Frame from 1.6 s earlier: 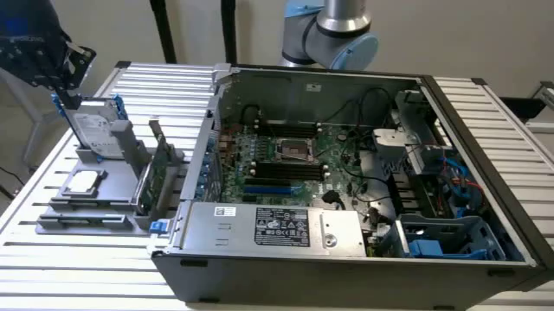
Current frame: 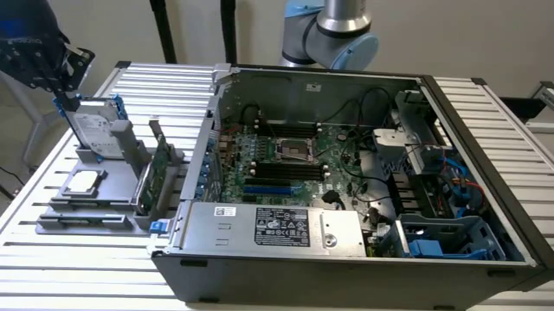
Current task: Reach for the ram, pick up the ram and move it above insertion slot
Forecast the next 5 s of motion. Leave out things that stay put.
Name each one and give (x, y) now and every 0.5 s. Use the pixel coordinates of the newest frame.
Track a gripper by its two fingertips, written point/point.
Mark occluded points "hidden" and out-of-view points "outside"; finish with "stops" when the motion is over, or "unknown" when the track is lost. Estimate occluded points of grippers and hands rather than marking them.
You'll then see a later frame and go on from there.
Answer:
gripper: (77, 105)/(77, 105) (75, 109)/(75, 109) (72, 114)/(72, 114) (70, 118)/(69, 118) (66, 124)/(66, 124) (62, 131)/(61, 131) (58, 137)/(57, 137) stops

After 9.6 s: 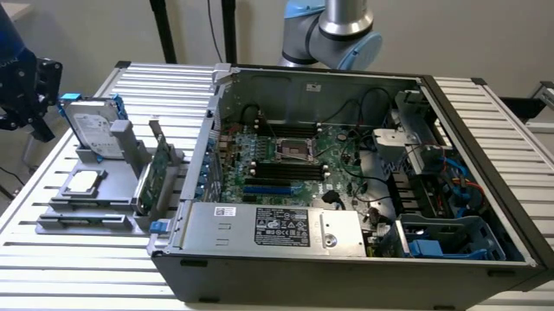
gripper: (51, 139)/(51, 139) (51, 139)/(50, 139) (50, 139)/(50, 140) (50, 140)/(50, 140) (50, 140)/(49, 140) (50, 140)/(49, 141) (50, 140)/(50, 141) (50, 140)/(50, 141) (51, 137)/(48, 144) (53, 132)/(46, 150) (55, 136)/(48, 153)

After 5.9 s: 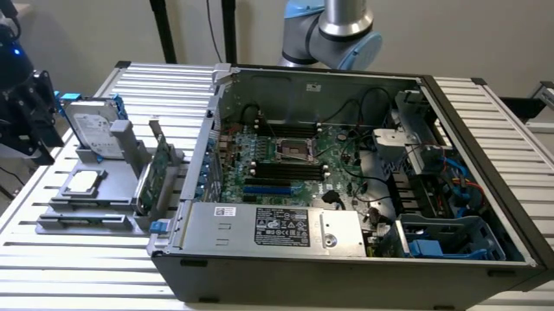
gripper: (59, 146)/(52, 164) (61, 153)/(54, 171) (62, 159)/(56, 177) (64, 165)/(57, 183) (66, 170)/(59, 189) (68, 175)/(62, 194) (70, 180)/(64, 199) (72, 185)/(66, 204) (74, 189)/(68, 207) (76, 192)/(71, 211) (78, 196)/(73, 214)

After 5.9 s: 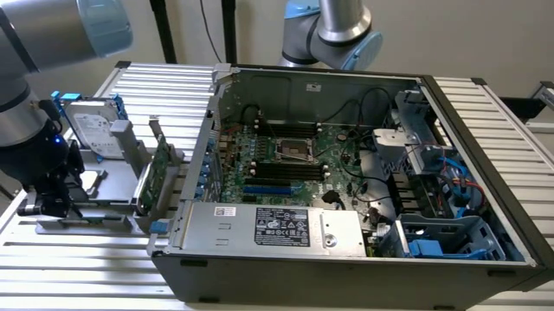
gripper: (82, 203)/(77, 221) (83, 207)/(78, 225) (85, 210)/(80, 228) (87, 211)/(81, 229) (88, 212)/(82, 231) (89, 213)/(83, 232) (89, 214)/(83, 233) (89, 217)/(85, 231) (88, 223)/(87, 226) stops

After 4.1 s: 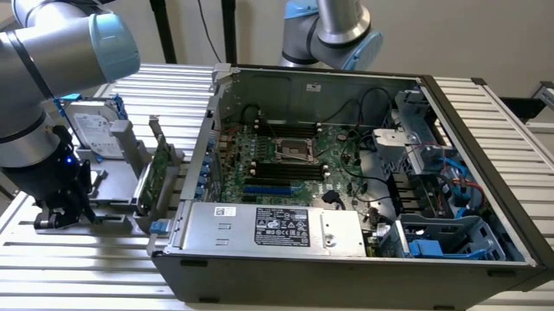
green RAM stick: (83, 221) (83, 221) (82, 220) (80, 218) (78, 216) (75, 211) (70, 206) (65, 199) (64, 193) (64, 186) (65, 180)
gripper: (87, 223)/(87, 225) (87, 223)/(87, 225) (87, 223)/(87, 225) (86, 222)/(86, 224) (85, 219)/(84, 221) (82, 216)/(82, 218) (78, 210)/(77, 212) (73, 203)/(72, 205) (71, 196)/(70, 198) (73, 189)/(72, 191) (75, 182)/(74, 184)

